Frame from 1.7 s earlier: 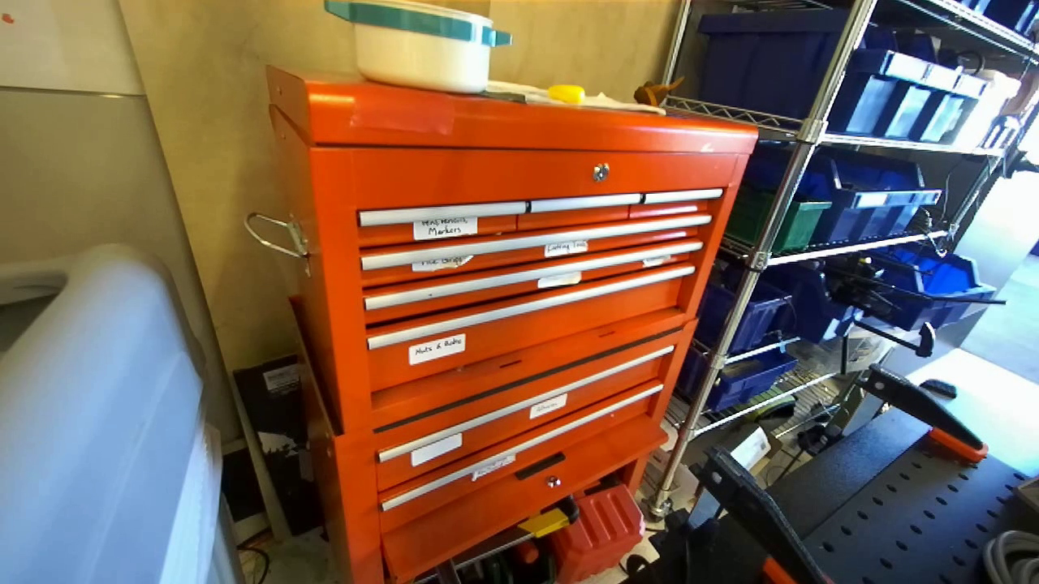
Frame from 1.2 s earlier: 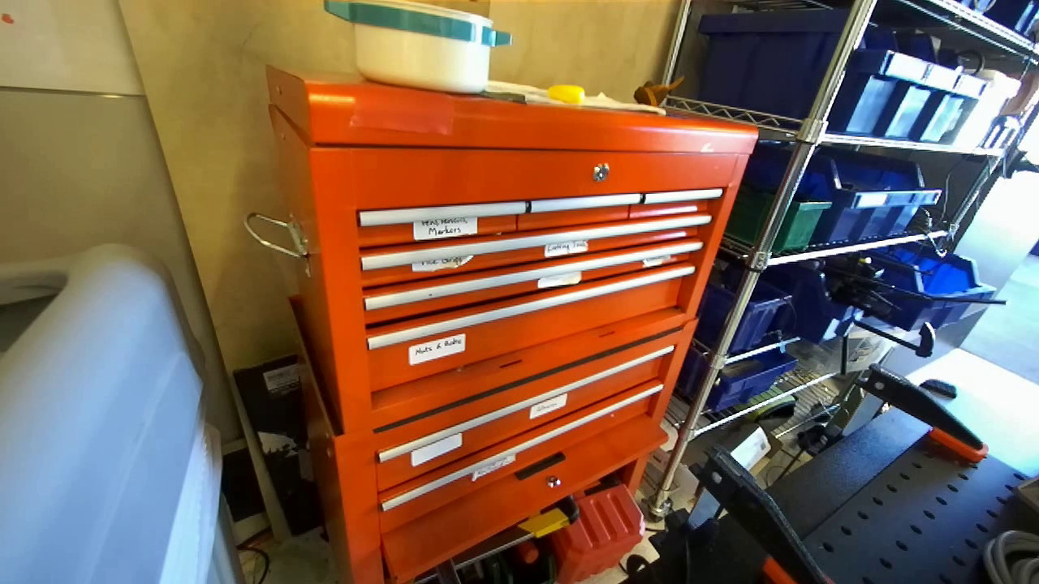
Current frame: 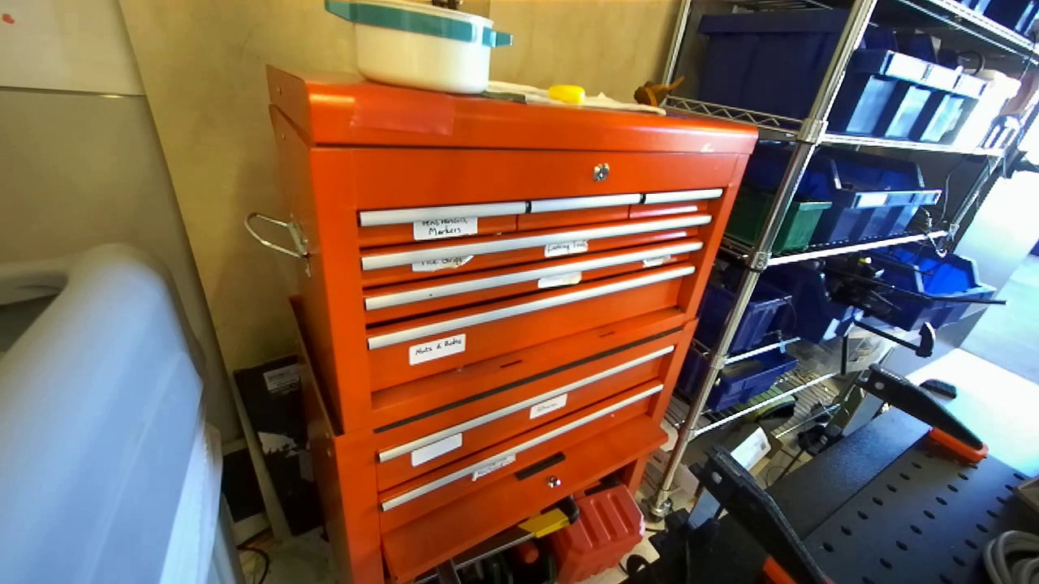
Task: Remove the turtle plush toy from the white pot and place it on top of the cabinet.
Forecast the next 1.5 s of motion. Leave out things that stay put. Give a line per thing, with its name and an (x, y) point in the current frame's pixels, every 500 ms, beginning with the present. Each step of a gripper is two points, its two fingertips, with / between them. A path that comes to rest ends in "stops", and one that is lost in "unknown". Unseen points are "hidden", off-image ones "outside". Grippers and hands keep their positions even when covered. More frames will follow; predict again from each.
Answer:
black robot gripper: (445, 23)/(455, 23) outside outside (578, 63)/(591, 67)

